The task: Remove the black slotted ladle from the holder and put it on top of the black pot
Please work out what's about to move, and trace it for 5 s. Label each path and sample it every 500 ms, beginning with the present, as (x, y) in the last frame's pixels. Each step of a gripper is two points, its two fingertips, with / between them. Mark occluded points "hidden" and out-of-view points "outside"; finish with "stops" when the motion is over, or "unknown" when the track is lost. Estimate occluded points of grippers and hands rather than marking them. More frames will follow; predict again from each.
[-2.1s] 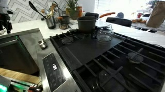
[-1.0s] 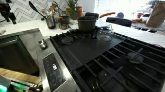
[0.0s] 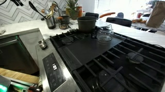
black slotted ladle: (40, 14) (40, 14) (40, 14) (40, 14) (40, 14) (40, 14) (40, 14) (39, 12) (38, 10) (37, 8) (37, 7)
gripper: (23, 6)/(19, 6) (25, 3)/(17, 2) (30, 1)/(21, 1) (32, 2)/(23, 2) (32, 4)/(26, 3) (32, 4)/(29, 4) (30, 4)/(30, 4) (28, 1)/(27, 1) outside outside outside

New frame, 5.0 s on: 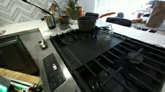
black slotted ladle: (37, 7) hidden hidden hidden hidden hidden (86, 0) (87, 3) (93, 8) (95, 13) (96, 17)
gripper: outside outside outside outside outside outside outside outside (78, 2)/(78, 3) (82, 6)/(81, 6) (82, 12)/(82, 12)

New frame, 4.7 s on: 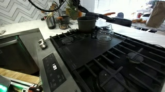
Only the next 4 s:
black slotted ladle: (96, 15) (96, 19) (97, 21) stops
gripper: (82, 8)/(82, 8) (83, 13)/(82, 13) (84, 14)/(83, 14) (84, 11)/(82, 14) (79, 8)/(77, 12) (70, 1)/(67, 5) outside/(62, 0) outside outside

